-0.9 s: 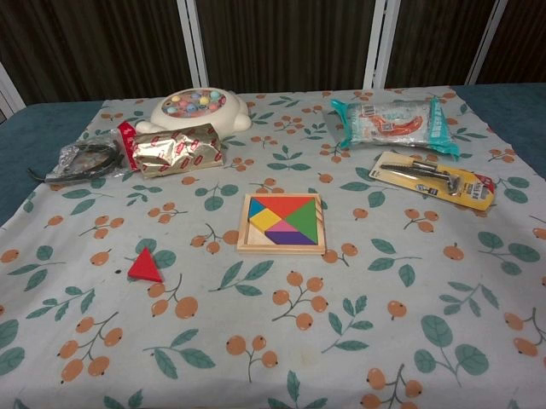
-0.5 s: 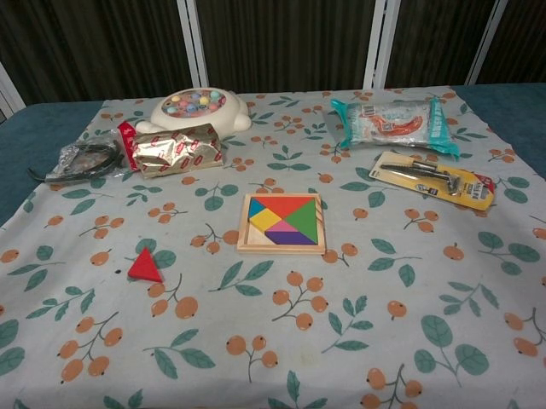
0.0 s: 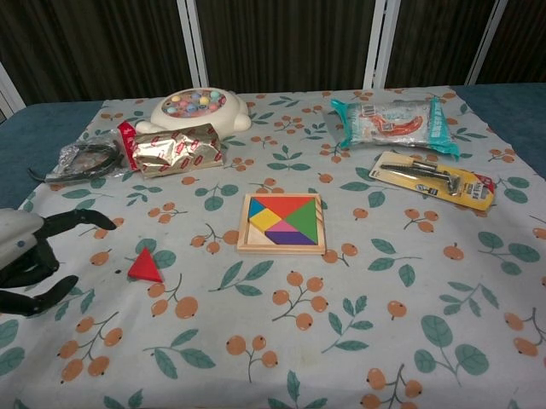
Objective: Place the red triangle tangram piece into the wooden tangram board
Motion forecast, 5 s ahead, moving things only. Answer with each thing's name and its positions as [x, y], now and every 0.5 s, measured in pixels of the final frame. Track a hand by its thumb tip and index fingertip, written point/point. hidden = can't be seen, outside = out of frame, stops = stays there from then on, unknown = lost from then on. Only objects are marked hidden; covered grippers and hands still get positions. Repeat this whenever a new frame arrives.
red triangle tangram piece: [145, 268] [145, 268] [145, 268] [145, 267] [144, 264] [142, 262] [142, 257] [156, 240] [197, 222] [232, 218] [258, 226]
left robot hand: [75, 279]/[114, 228] [144, 277]/[171, 244] [149, 279]/[174, 251] [150, 280]/[172, 255] [145, 277]/[166, 256] [142, 274]/[159, 257] [142, 268]/[155, 255] [156, 252]/[169, 238] [199, 233]/[210, 219] [235, 229]/[243, 215] [263, 237]/[270, 222]

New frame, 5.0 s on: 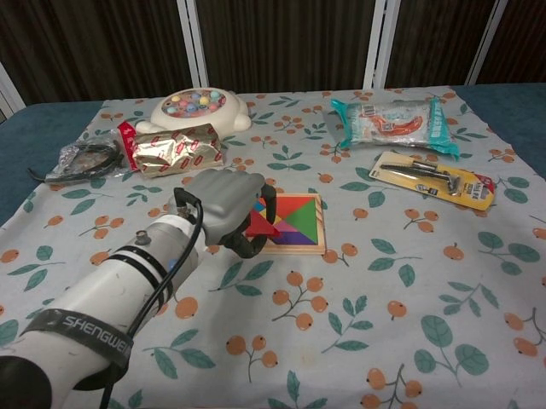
red triangle tangram piece: [258, 226] [264, 228] [265, 229] [265, 230] [264, 232] [262, 233] [260, 233] [255, 235] stops
left robot hand: [263, 237]/[270, 222] [269, 239]/[275, 224] [270, 240]/[275, 225] [270, 242]/[276, 227] [269, 242]/[275, 228] [265, 241]/[272, 227] [263, 243]/[270, 228] [257, 243]/[264, 229] [255, 243]/[262, 231] [256, 242]/[264, 227] [226, 233]/[242, 205]

